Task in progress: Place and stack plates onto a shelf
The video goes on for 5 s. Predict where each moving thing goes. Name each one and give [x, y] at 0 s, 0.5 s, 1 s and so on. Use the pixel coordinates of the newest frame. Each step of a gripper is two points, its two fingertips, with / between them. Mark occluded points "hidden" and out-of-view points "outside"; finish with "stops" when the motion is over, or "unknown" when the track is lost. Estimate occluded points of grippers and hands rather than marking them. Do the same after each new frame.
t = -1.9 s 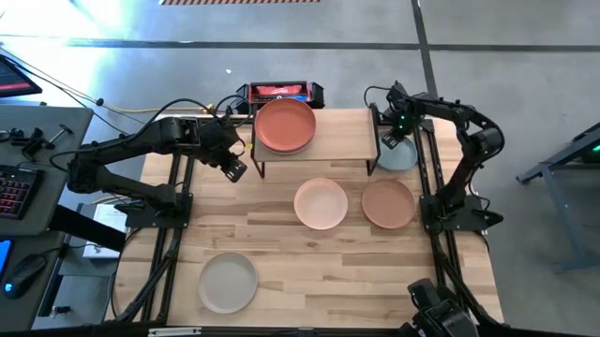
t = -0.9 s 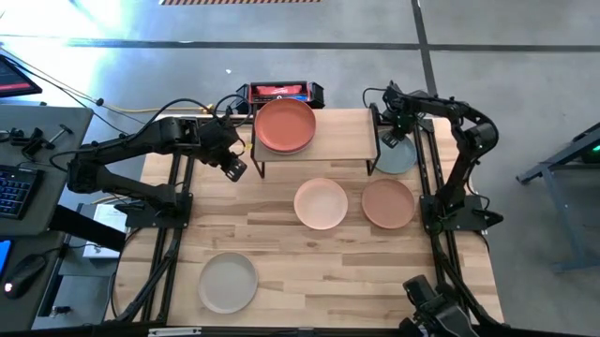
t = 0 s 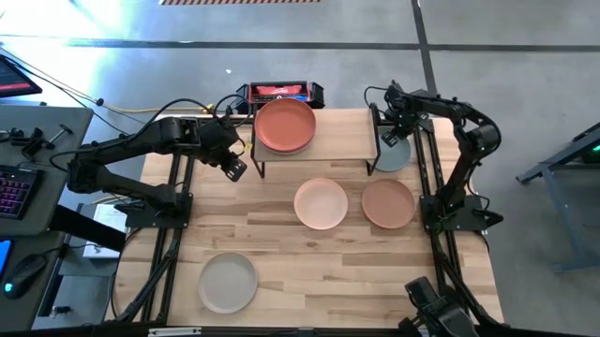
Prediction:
blue-green plate: [388, 151] [387, 147] [392, 143] [395, 139] [397, 135] [400, 126] [402, 117] [401, 101] [391, 88] [372, 95] [357, 112]
robot's right gripper: [402, 137]/[402, 137] [402, 134]/[402, 134] [406, 130]/[406, 129] [416, 124]/[416, 124] [417, 122]/[417, 122] [422, 112]/[422, 112] [424, 108]/[424, 108] [424, 94]/[424, 94] [423, 81]/[423, 81] [398, 90]/[398, 90] [379, 108]/[379, 108]

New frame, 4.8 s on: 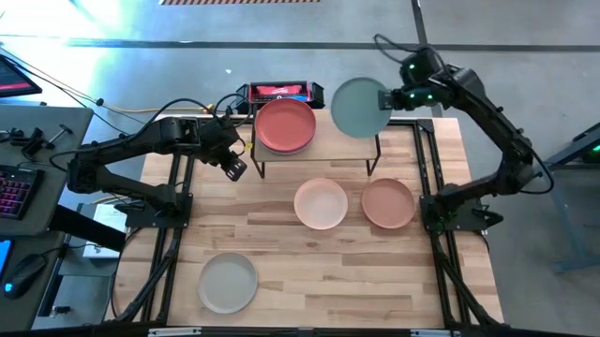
blue-green plate: [361, 108] [352, 119] [344, 128] stops
robot's left gripper: [234, 157]/[238, 161] [234, 157]/[238, 161] [234, 157]/[238, 161] [234, 157]/[238, 161] [234, 157]/[238, 161] [234, 157]/[238, 161] [234, 157]/[238, 161] [235, 157]/[238, 161] [265, 170]/[266, 175] [291, 194]/[291, 200] [298, 212]/[296, 217]
robot's right gripper: [389, 102]/[389, 102] [372, 115]/[372, 115] [367, 119]/[367, 119] [364, 116]/[364, 116] [364, 116]/[364, 116] [364, 119]/[364, 119] [365, 117]/[366, 116] [361, 115]/[366, 114] [362, 136]/[366, 134] [360, 171]/[364, 168] [361, 192]/[365, 188]

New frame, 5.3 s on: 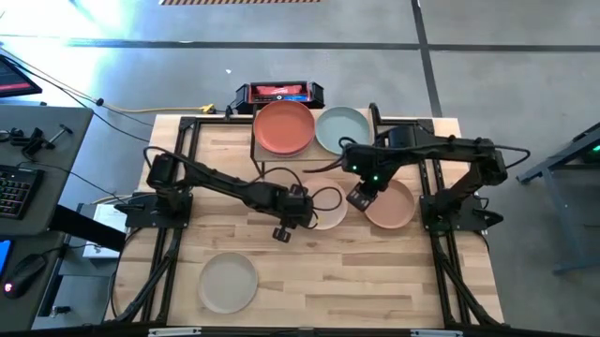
pale pink plate: [321, 203] [321, 203] [317, 202] [314, 200] [312, 197] [309, 195] [309, 193] [309, 191] [311, 187] [315, 181] [318, 176]
robot's left gripper: [301, 214]/[299, 219] [303, 216]/[300, 221] [301, 216]/[299, 220] [298, 225]/[297, 225] [295, 223]/[295, 223] [294, 220]/[294, 220] [295, 216]/[295, 216] [295, 215]/[295, 215] [296, 214]/[296, 215] [292, 209]/[291, 217] [286, 210]/[285, 219]
robot's right gripper: [361, 199]/[365, 194] [362, 200]/[366, 195] [361, 199]/[365, 195] [361, 193]/[365, 188] [346, 177]/[351, 174] [336, 168]/[341, 166] [331, 176]/[335, 173] [333, 179]/[334, 178] [333, 178]/[334, 178] [334, 178]/[334, 178] [339, 171]/[339, 171]

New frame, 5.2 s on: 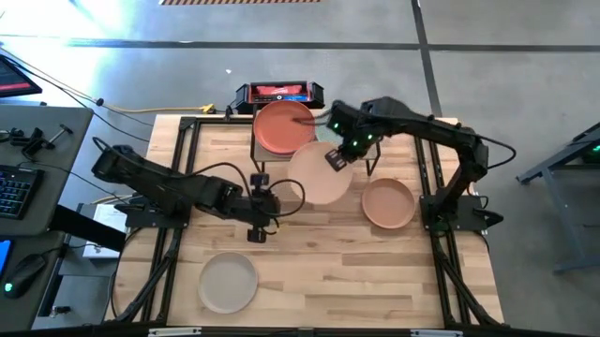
pale pink plate: [320, 173] [334, 130] [349, 110] [347, 120] [344, 123] [345, 125] [345, 126] [344, 129] stops
robot's left gripper: [278, 203]/[278, 212] [273, 182]/[274, 192] [272, 169]/[274, 178] [271, 164]/[273, 173] stops
robot's right gripper: [343, 160]/[343, 160] [357, 116]/[357, 116] [375, 106]/[375, 106] [369, 121]/[369, 121] [367, 121]/[367, 121] [366, 123]/[366, 123] [368, 121]/[368, 121] [365, 120]/[369, 120] [368, 123]/[372, 123] [365, 126]/[369, 126] [371, 127]/[375, 126]

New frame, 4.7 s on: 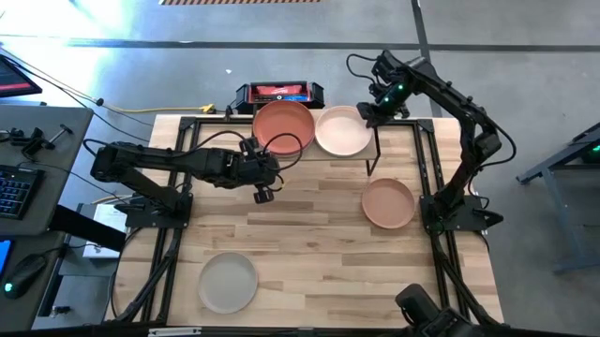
brownish pink plate: [388, 203] [388, 203] [388, 203] [388, 203] [388, 203] [388, 203] [389, 204] [389, 204] [390, 206] [388, 202] [375, 168]
robot's left gripper: [270, 161]/[273, 170] [265, 168]/[267, 176] [253, 179]/[256, 187] [240, 188]/[243, 196] [222, 202]/[225, 210] [221, 206]/[224, 214] [222, 206]/[225, 214] [222, 206]/[225, 214] stops
robot's right gripper: [366, 127]/[370, 127] [374, 127]/[378, 127] [374, 155]/[378, 153] [369, 178]/[373, 175] [366, 191]/[370, 188] [370, 214]/[374, 211] [368, 220]/[372, 218] [368, 222]/[372, 219] [370, 225]/[371, 225] [372, 228]/[372, 228] [368, 214]/[368, 214]

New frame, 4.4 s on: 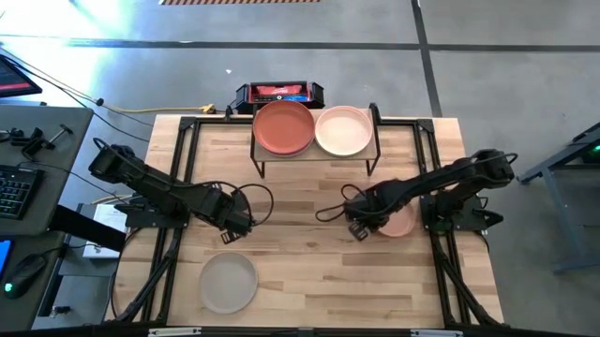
brownish pink plate: [391, 209] [378, 175] [364, 141] [352, 115] [345, 122] [343, 129] [344, 127] stops
robot's left gripper: [226, 208]/[229, 216] [226, 208]/[229, 216] [227, 205]/[231, 212] [231, 195]/[235, 202] [232, 188]/[236, 195] [235, 183]/[239, 190] stops
robot's right gripper: [371, 227]/[371, 227] [369, 219]/[369, 219] [362, 174]/[362, 174] [355, 141]/[355, 141] [352, 145]/[352, 145] [352, 149]/[352, 149] [353, 147]/[353, 147] [353, 147]/[353, 147] [355, 147]/[354, 143] [353, 151]/[353, 147] [338, 148]/[339, 144]

